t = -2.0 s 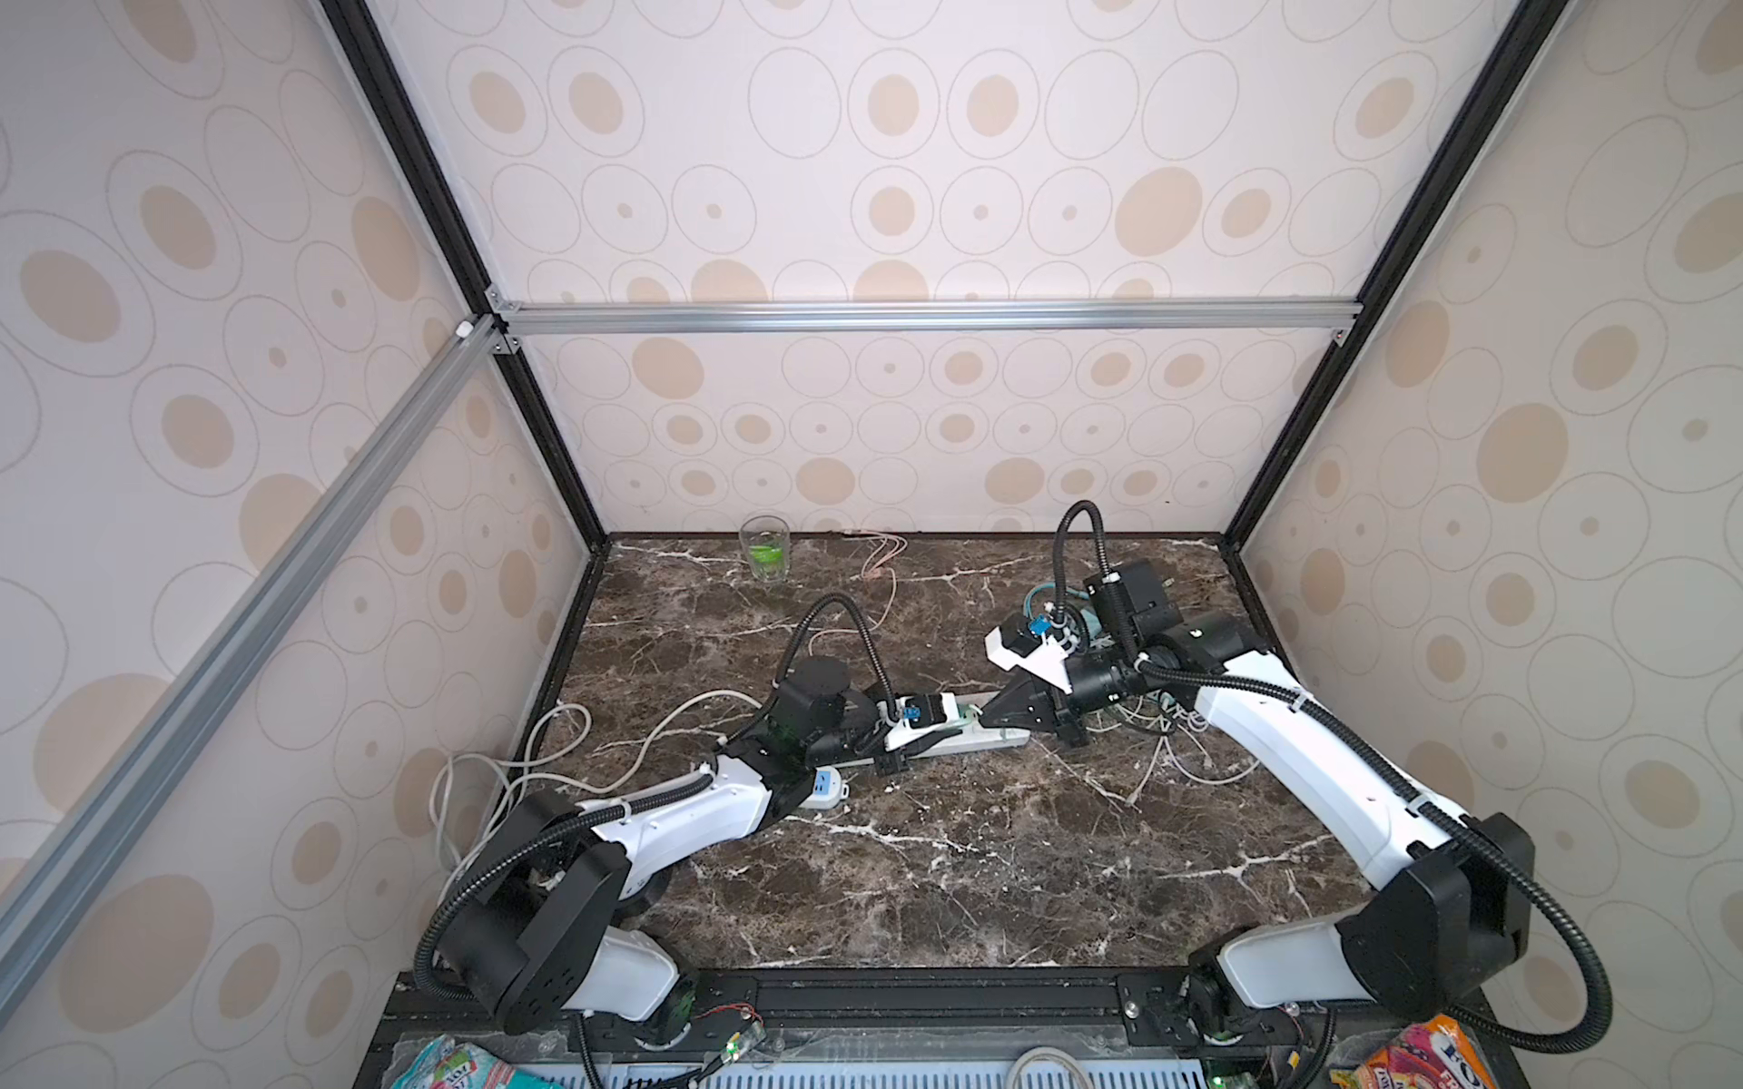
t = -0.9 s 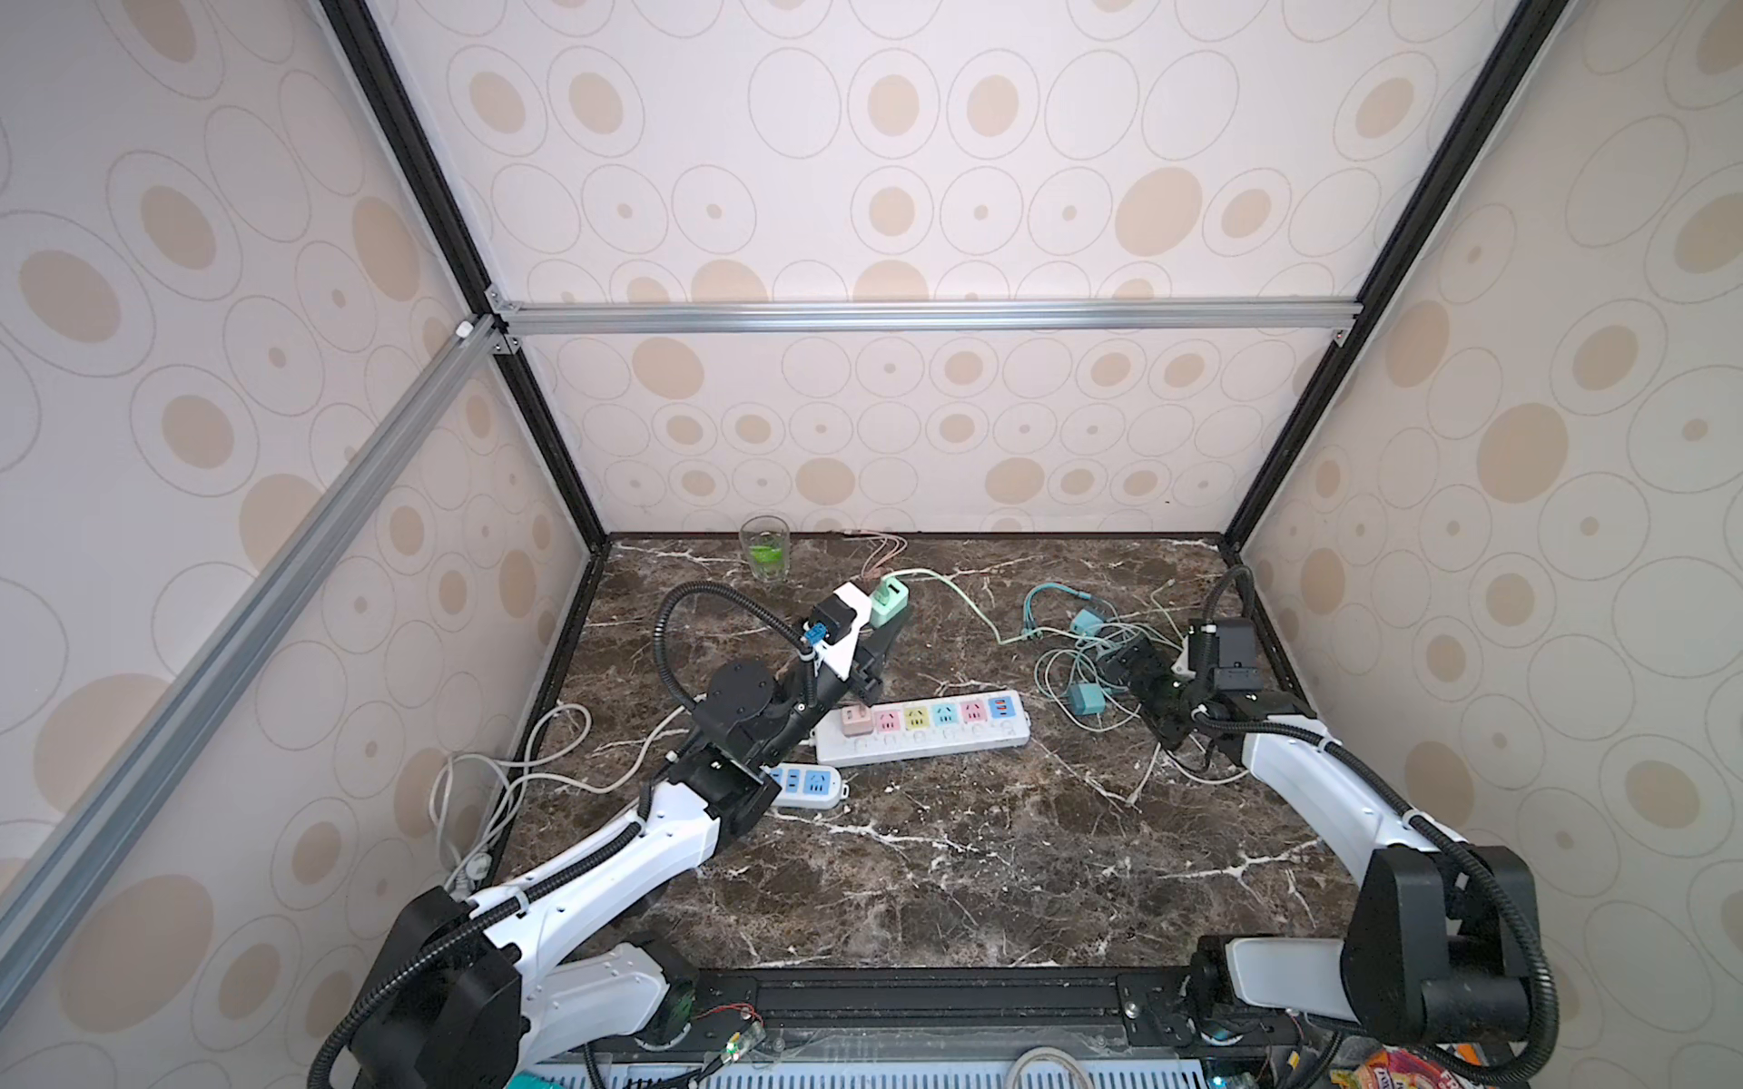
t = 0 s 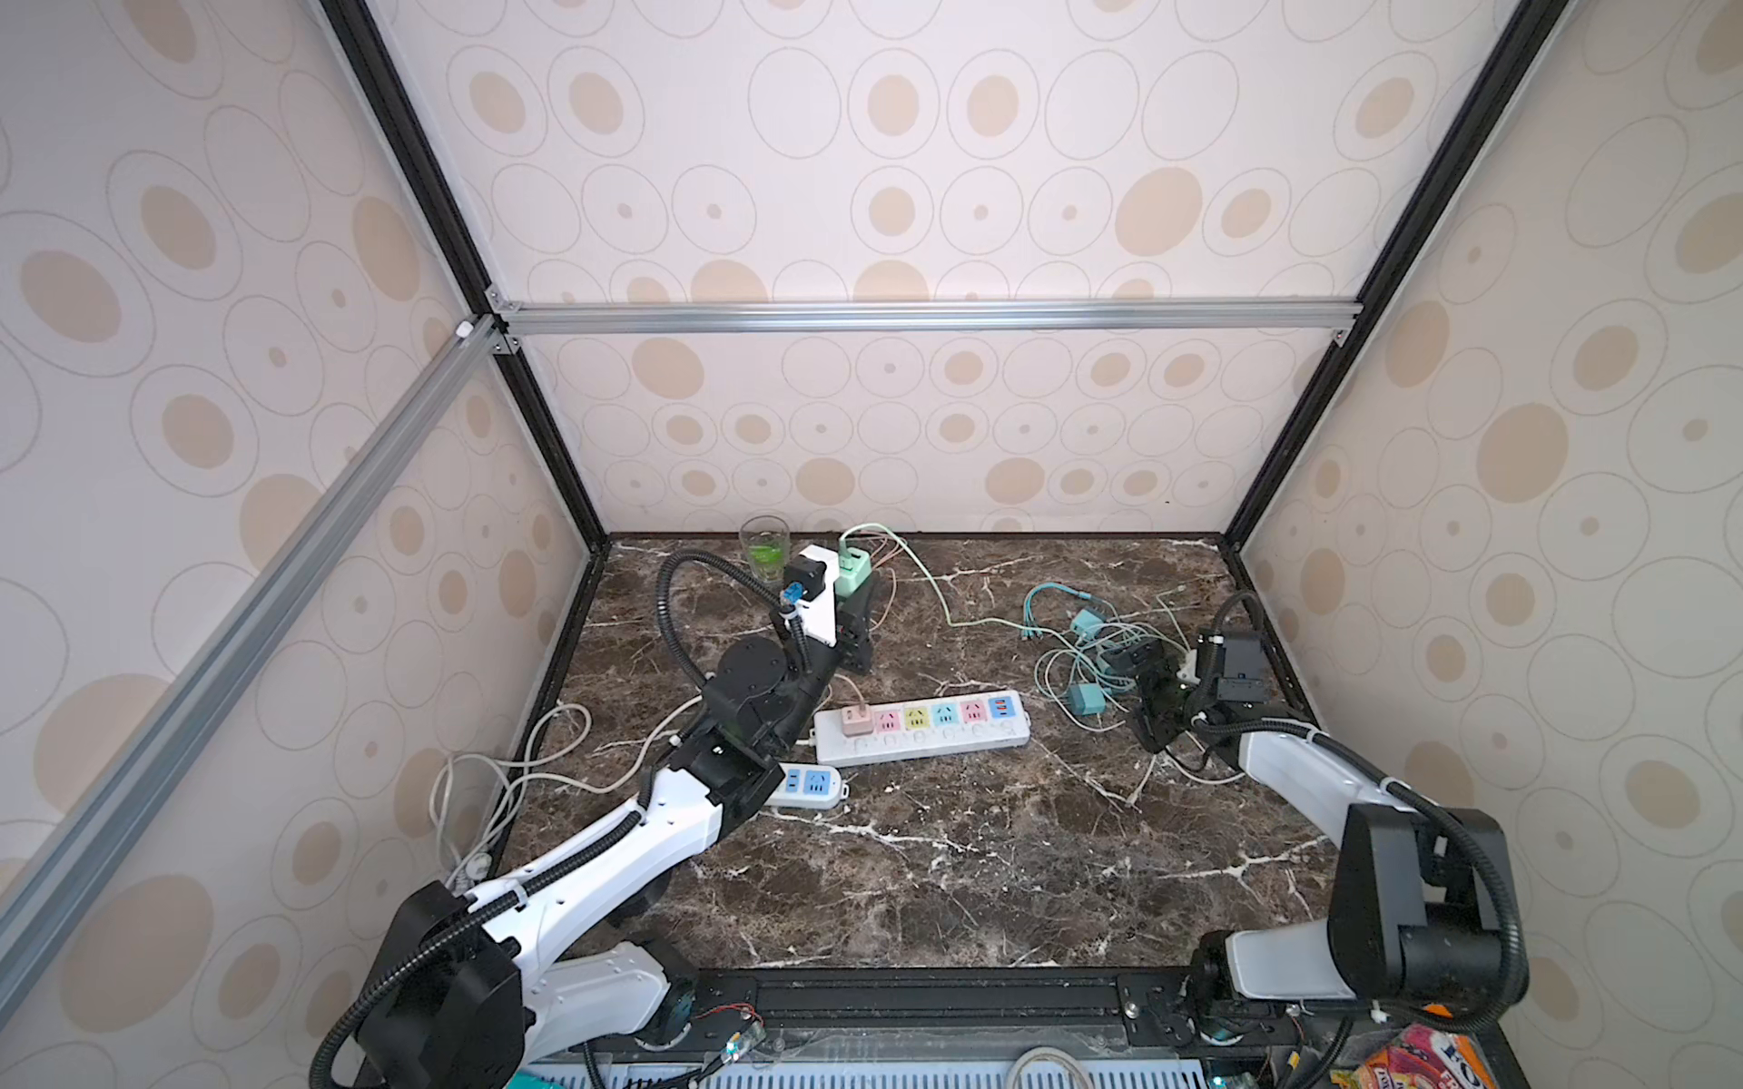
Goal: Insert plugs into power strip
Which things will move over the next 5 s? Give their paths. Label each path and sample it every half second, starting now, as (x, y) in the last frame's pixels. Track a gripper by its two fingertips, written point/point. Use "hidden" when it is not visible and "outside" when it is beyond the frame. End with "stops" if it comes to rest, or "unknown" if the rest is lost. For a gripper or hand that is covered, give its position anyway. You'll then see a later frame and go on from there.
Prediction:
light green plug: (853, 569) (836, 574) (855, 553) (901, 560) (871, 553) (816, 536) (815, 560) (830, 579) (886, 609) (918, 634) (923, 656)
left gripper: (869, 580)/(844, 577) (858, 583)/(831, 580) (877, 564)/(847, 561) (920, 576)/(890, 571) (890, 566)/(863, 564) (833, 547)/(806, 544) (829, 565)/(805, 561) (842, 589)/(820, 581) (893, 623)/(877, 605) (920, 651)/(910, 629) (926, 672)/(918, 651)
right gripper: (1114, 670)/(1130, 648) (1130, 664)/(1138, 653) (1198, 585)/(1204, 574) (1173, 504)/(1178, 493) (1016, 471)/(1019, 457) (946, 507)/(947, 493) (953, 600)/(950, 572) (983, 656)/(969, 626) (988, 694)/(955, 666) (975, 702)/(940, 683) (950, 686)/(934, 664)

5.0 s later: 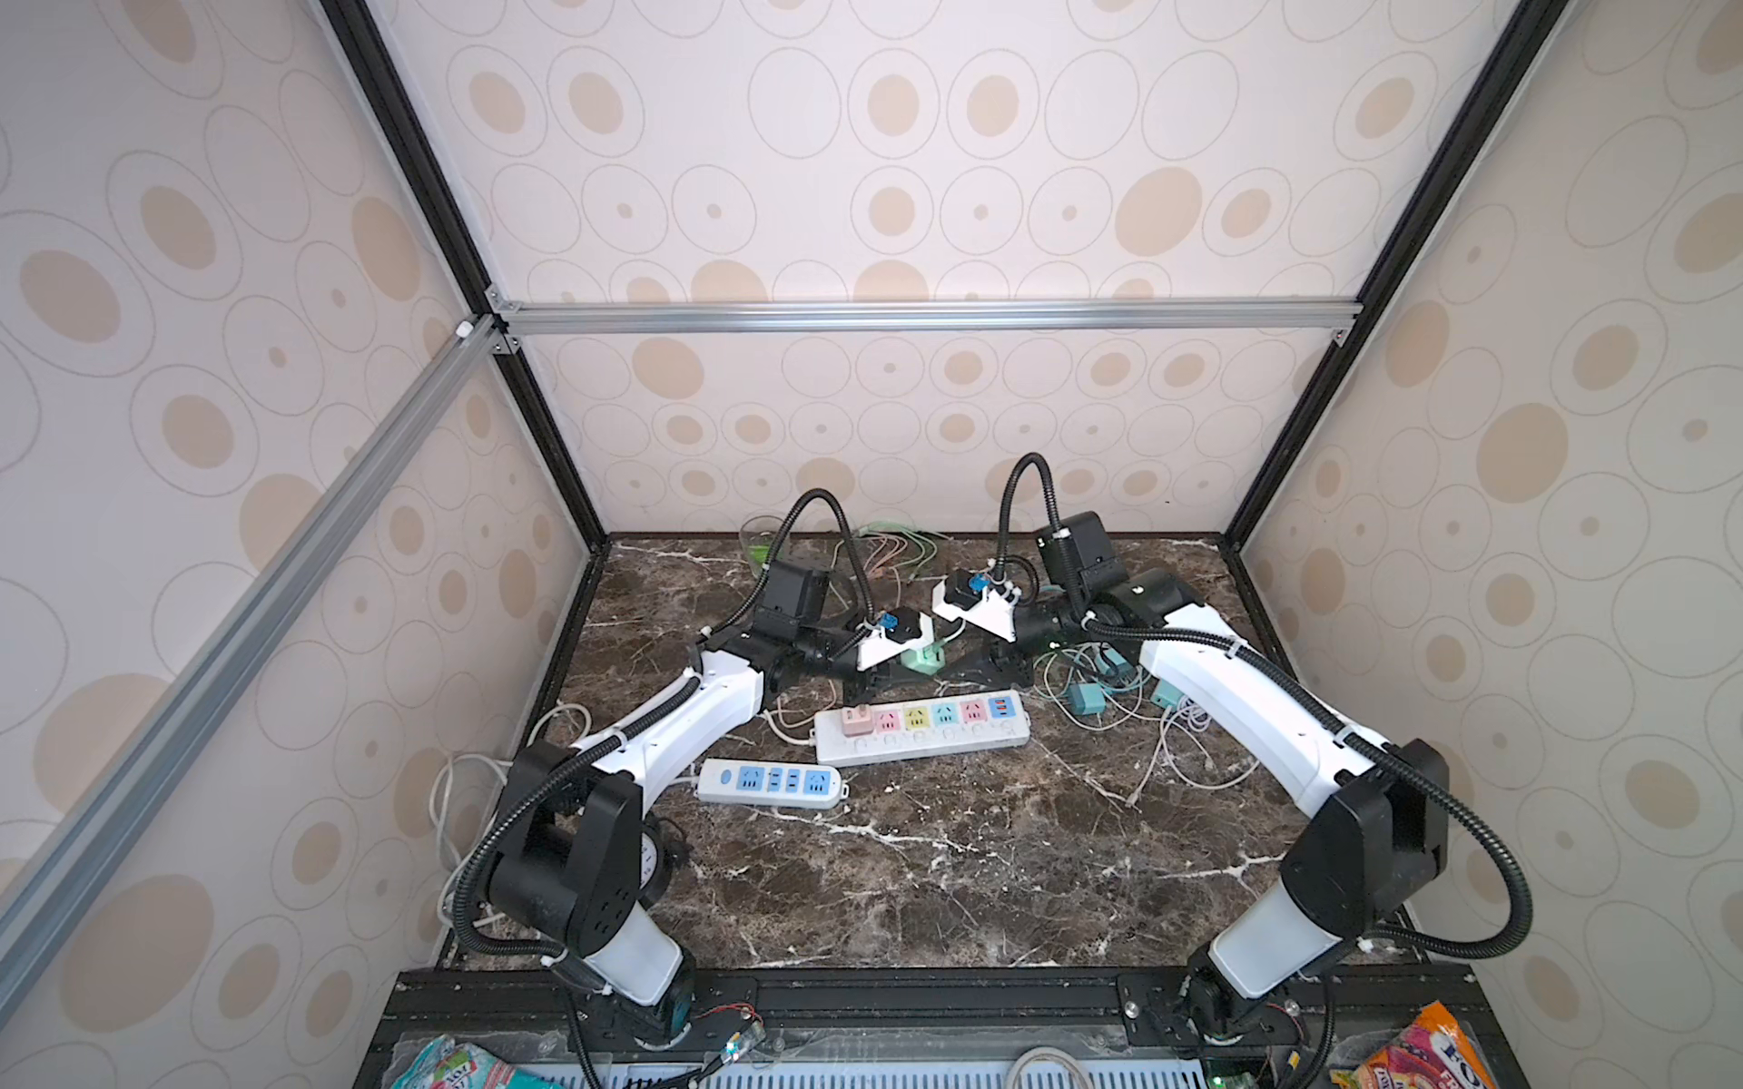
light green plug: (923, 656) (919, 659) (915, 662) (912, 664) (910, 675) (903, 717) (895, 716) stops
left gripper: (926, 672)/(918, 651) (925, 677)/(914, 653) (924, 682)/(910, 655) (921, 692)/(899, 659) (866, 695)/(834, 662) (781, 644)/(733, 638) (745, 640)/(687, 638) (739, 648)/(679, 643) stops
right gripper: (950, 686)/(934, 664) (941, 683)/(925, 662) (931, 680)/(917, 660) (922, 678)/(910, 659) (918, 687)/(907, 668) (911, 726)/(903, 707) stops

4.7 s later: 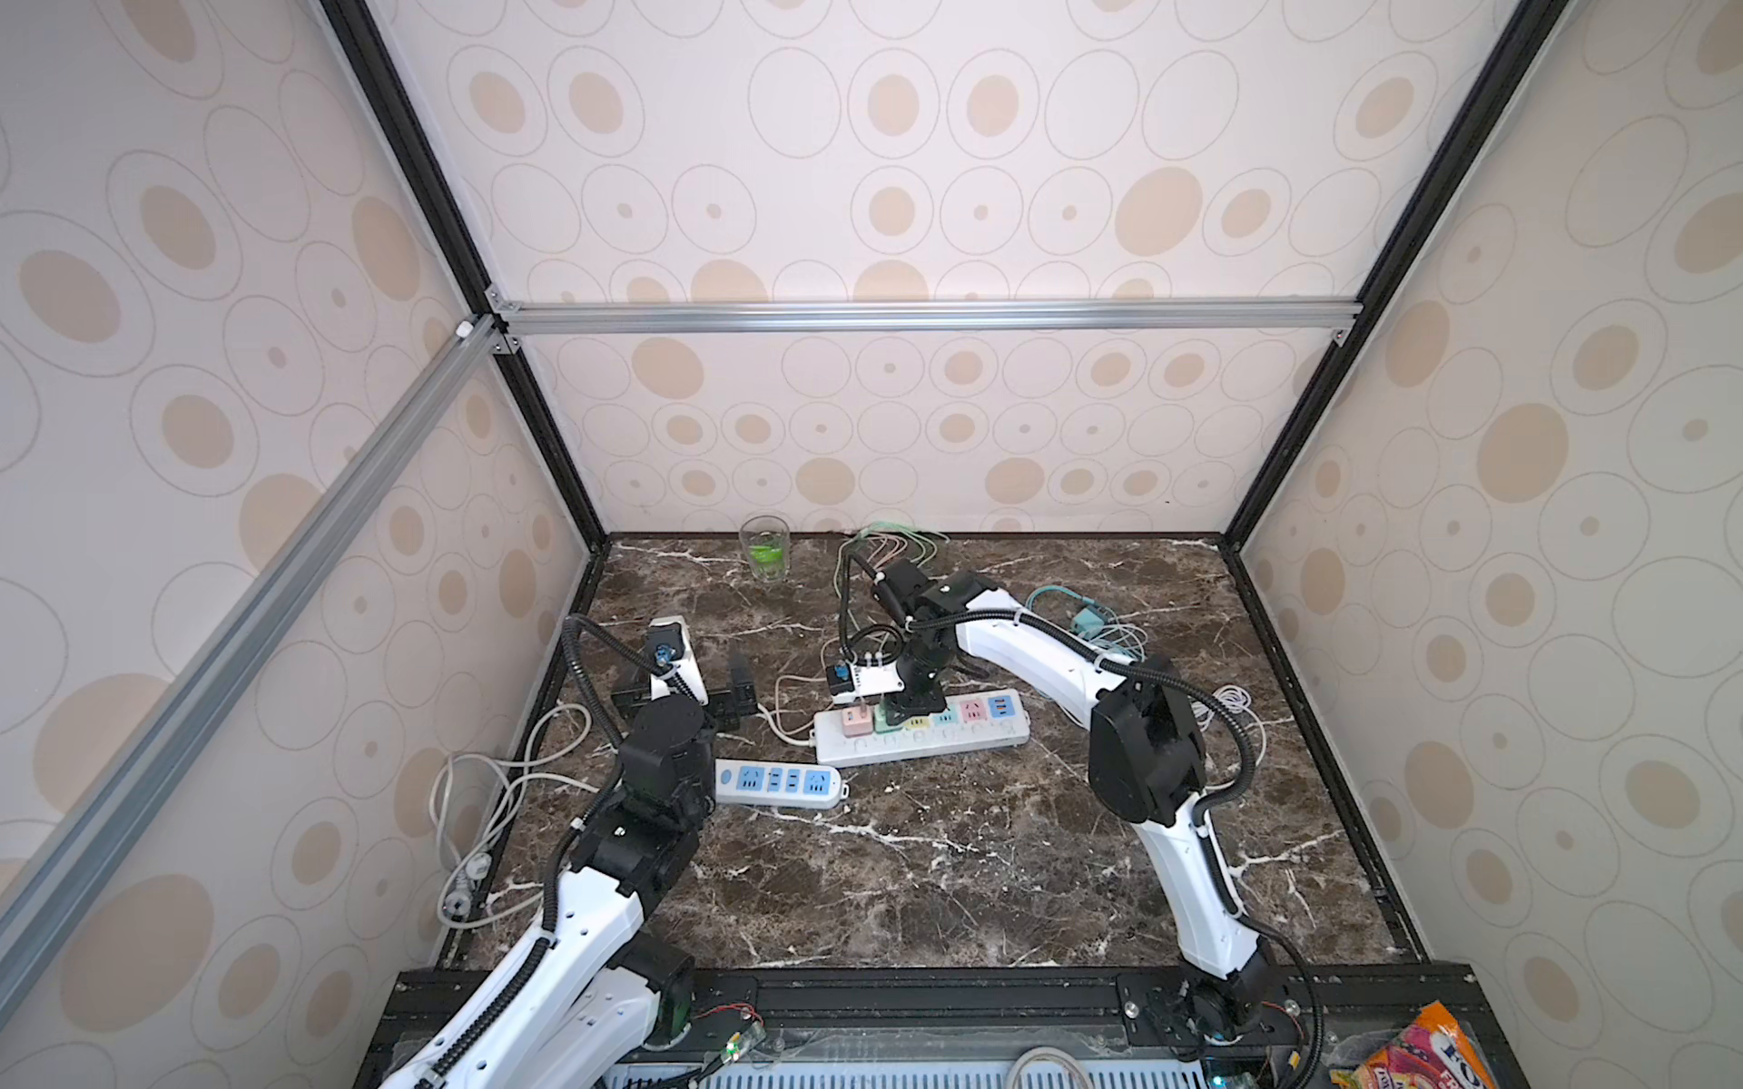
left gripper: (741, 656)/(681, 648) (748, 659)/(689, 650) (755, 662)/(698, 652) (764, 662)/(707, 651) (774, 655)/(717, 644) (790, 643)/(735, 632) (790, 645)/(735, 634) (795, 648)/(741, 637) (796, 650)/(742, 639) (801, 659)/(746, 648) (852, 653)/(811, 637)
right gripper: (896, 724)/(888, 705) (904, 737)/(895, 708) (913, 749)/(902, 711) (938, 748)/(928, 706) (987, 726)/(981, 689) (1096, 667)/(1091, 637) (1168, 683)/(1153, 662) (1182, 697)/(1158, 681) (1173, 705)/(1147, 689) (1171, 702)/(1147, 692) (1107, 684)/(1093, 667)

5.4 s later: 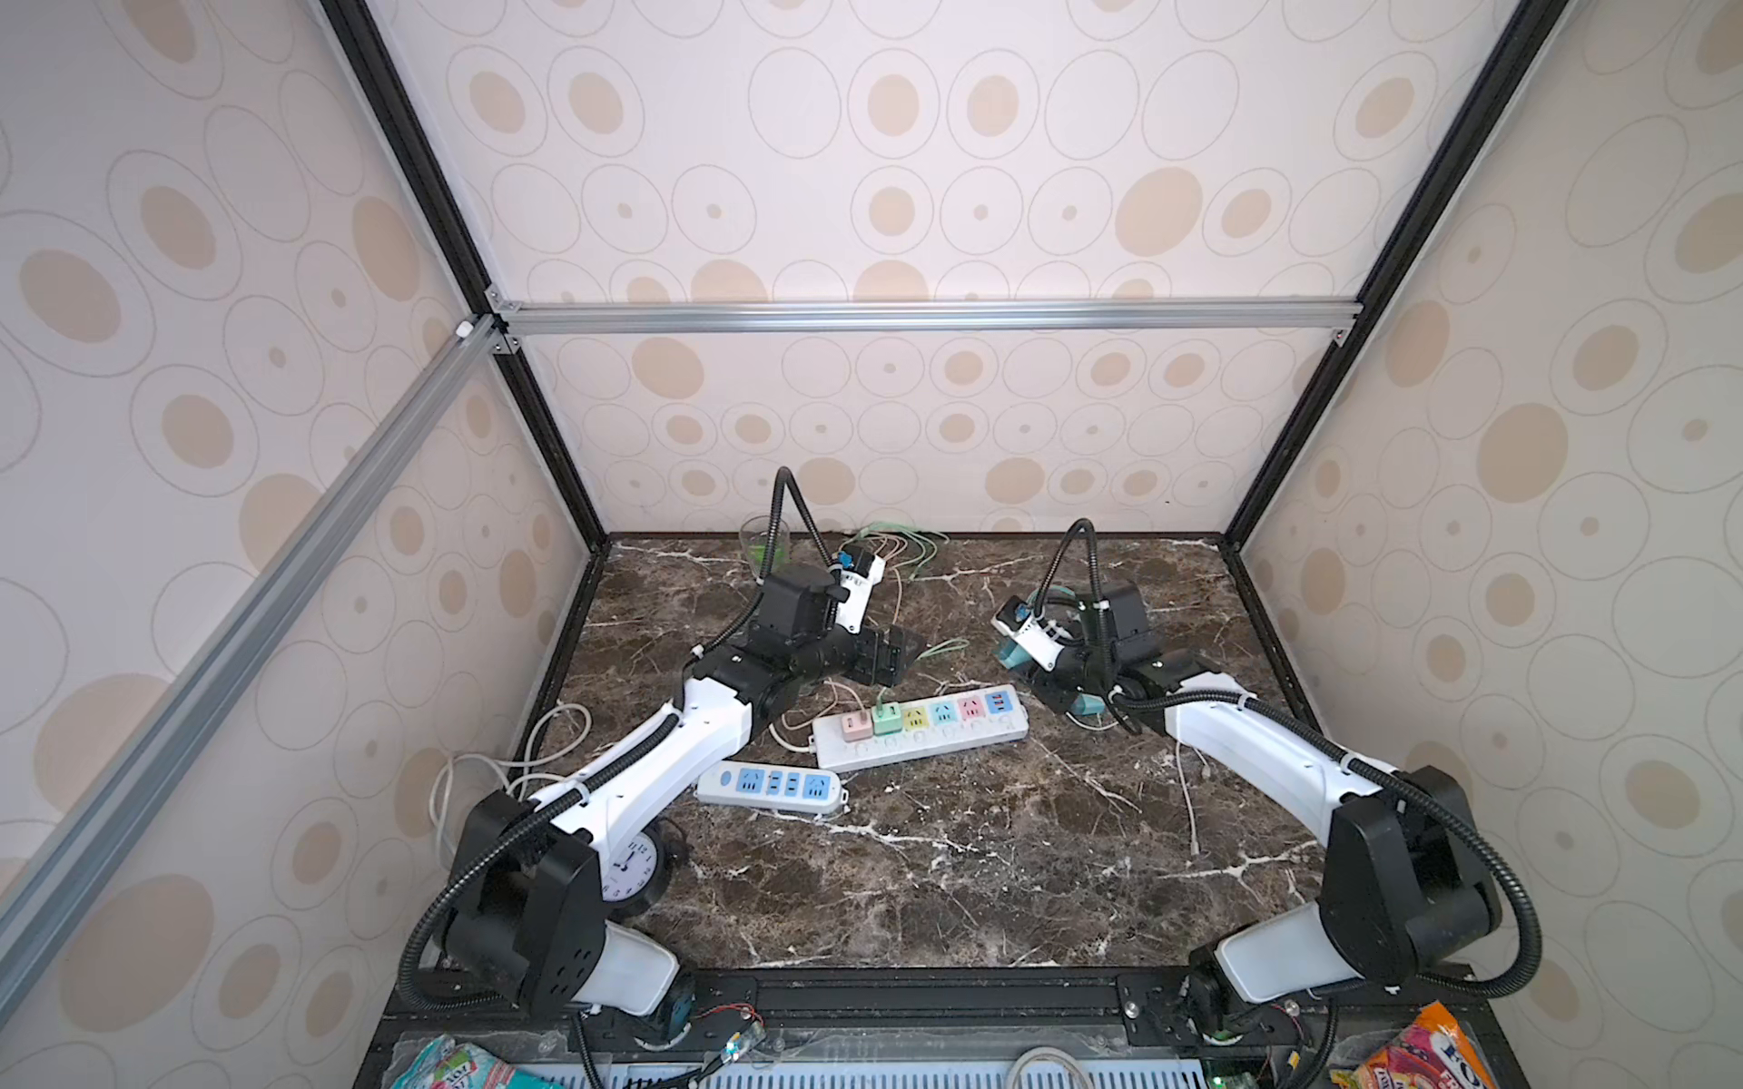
teal plug with white cable: (1013, 651) (956, 648) (940, 645) (935, 645) (932, 645) (929, 648) (926, 643) (909, 598) stops
teal plug with teal cable: (1087, 700) hidden hidden hidden hidden hidden hidden (1049, 700) stops
left gripper: (915, 648)/(885, 629) (912, 656)/(899, 629) (915, 648)/(904, 623) (927, 648)/(916, 628) (931, 650)/(923, 634) (929, 653)/(921, 637) (926, 649)/(918, 632) (905, 603)/(899, 582) stops
right gripper: (1019, 664)/(1016, 640) (961, 664)/(959, 640) (945, 662)/(945, 637) (940, 662)/(940, 637) (937, 662)/(937, 637) (932, 669)/(939, 635) (917, 677)/(940, 630) (967, 624)/(975, 591) (1087, 658)/(1095, 633) (1090, 726)/(1095, 697) (1096, 714)/(1099, 701)

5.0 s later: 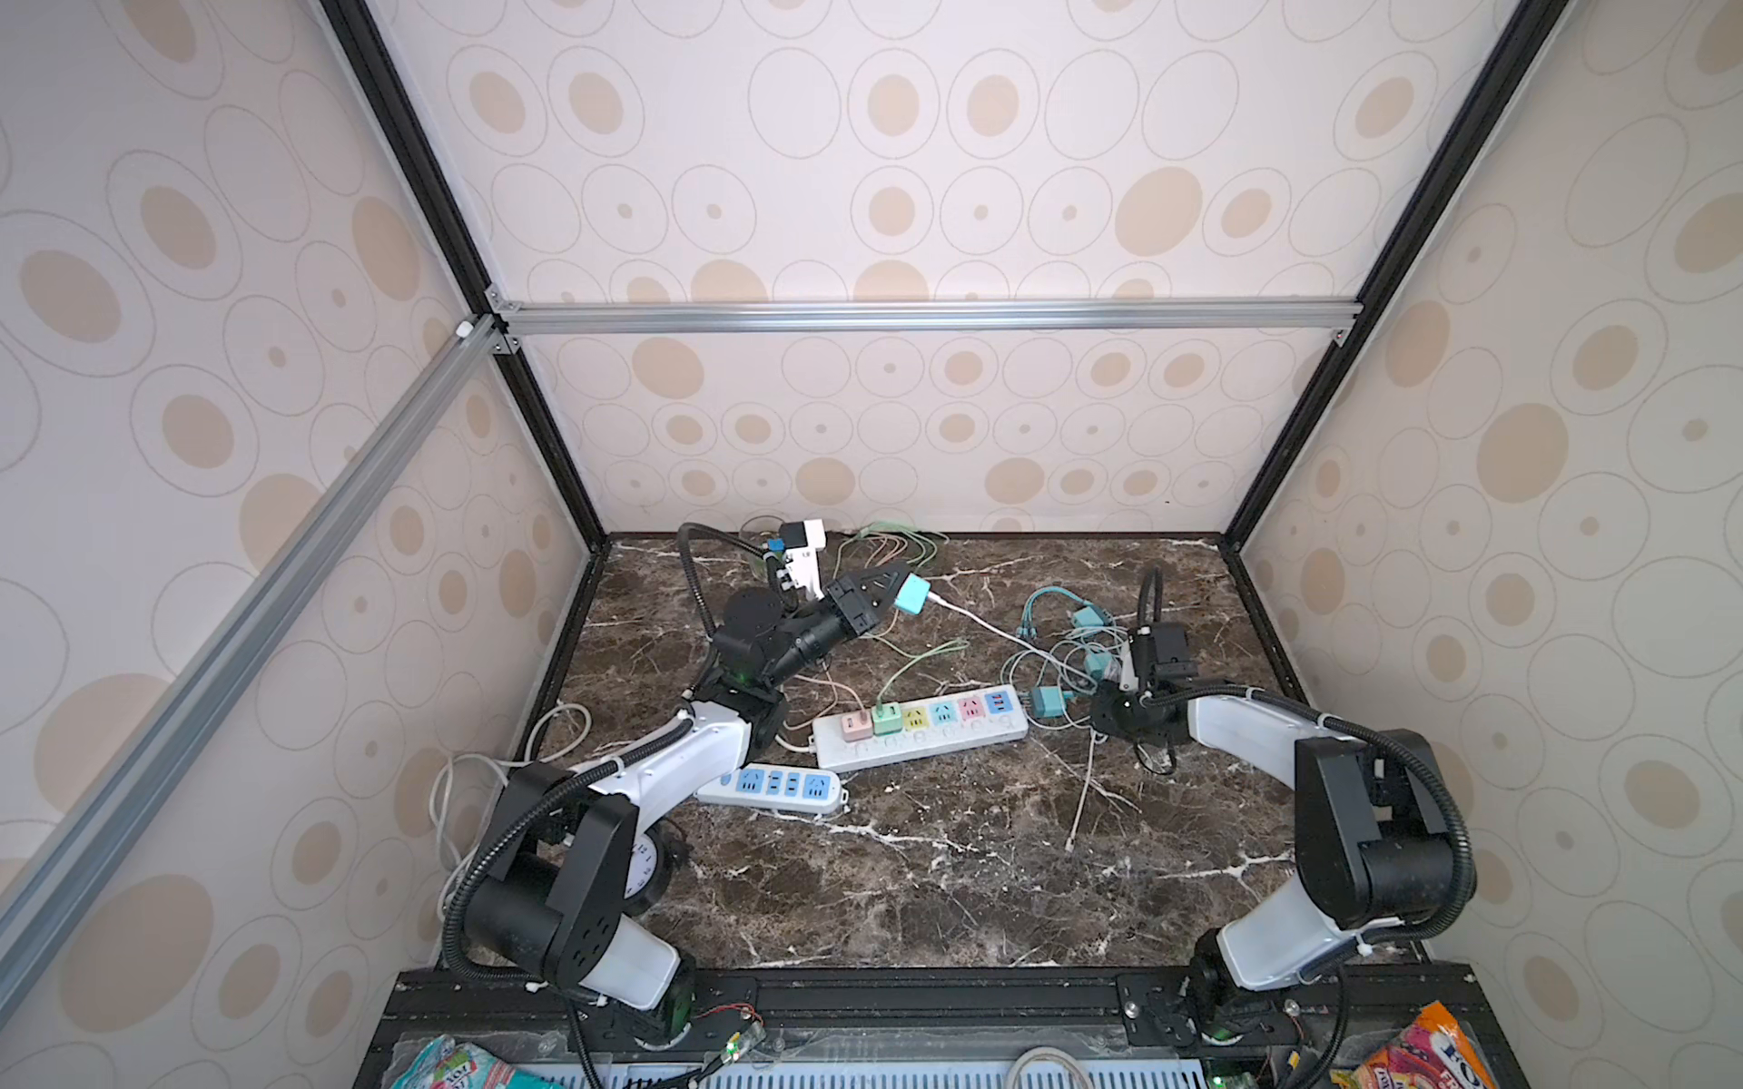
teal plug with white cable: (912, 594) (952, 582) (960, 577) (926, 562) (910, 550) (912, 536) (929, 532) stops
left gripper: (907, 599)/(901, 577) (946, 585)/(941, 562) (955, 580)/(949, 555) (925, 565)/(915, 540) (910, 555)/(899, 530) (910, 542)/(899, 515) (925, 536)/(916, 508) (944, 531)/(938, 504) stops
right gripper: (1092, 716)/(1095, 702) (1149, 681)/(1155, 668) (1147, 603)/(1155, 592) (1039, 528)/(1047, 517) (998, 546)/(1006, 532) (1017, 624)/(1026, 592) (1005, 607)/(1008, 574) (985, 566)/(982, 536) (953, 555)/(950, 528) (948, 545)/(945, 520) (945, 539)/(945, 525)

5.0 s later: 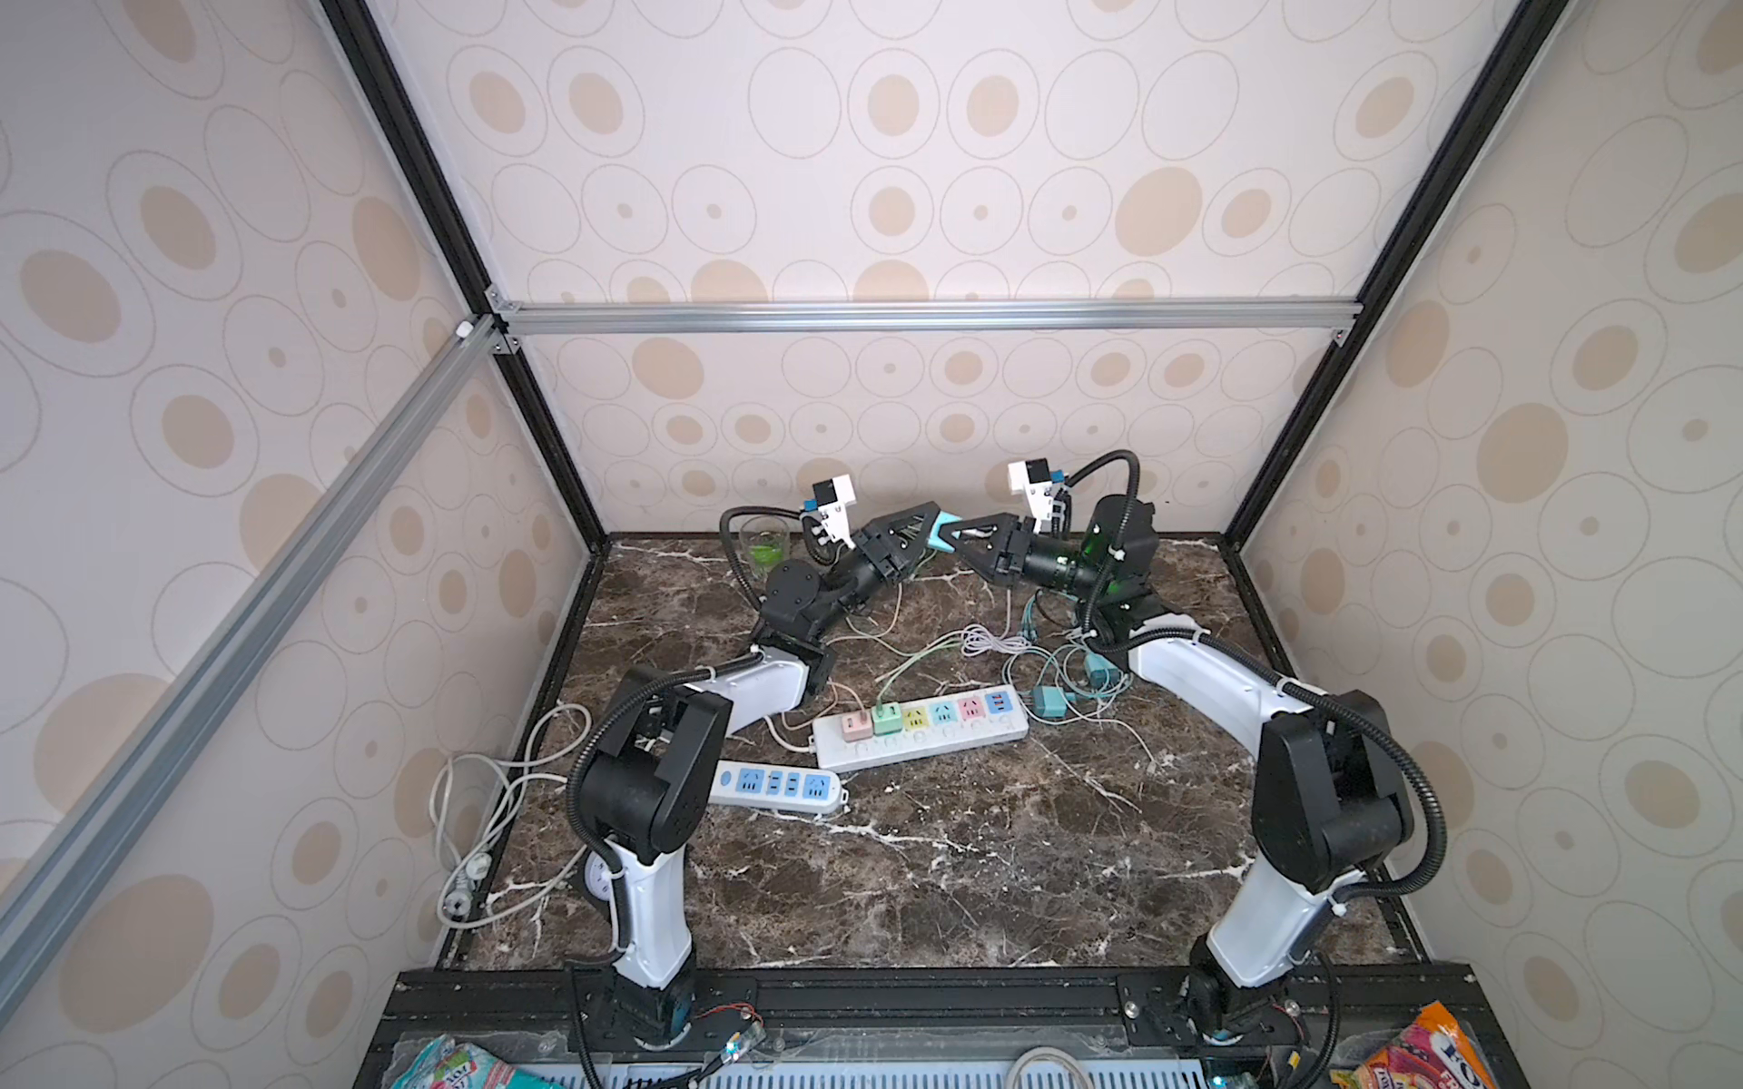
teal plug with white cable: (942, 531) (946, 565) (951, 605) (934, 675) (927, 718) (920, 708) (918, 698) stops
left gripper: (937, 534)/(934, 506) (916, 554)/(909, 517) (892, 574)/(880, 533) (862, 611)/(840, 579) (839, 632)/(815, 604) (830, 646)/(806, 618) (826, 648)/(804, 618) (825, 652)/(803, 622) stops
right gripper: (945, 539)/(945, 525) (949, 574)/(950, 560) (954, 615)/(956, 599) (939, 689)/(936, 670) (935, 730)/(927, 711) (929, 719)/(920, 700) (929, 712)/(918, 693) stops

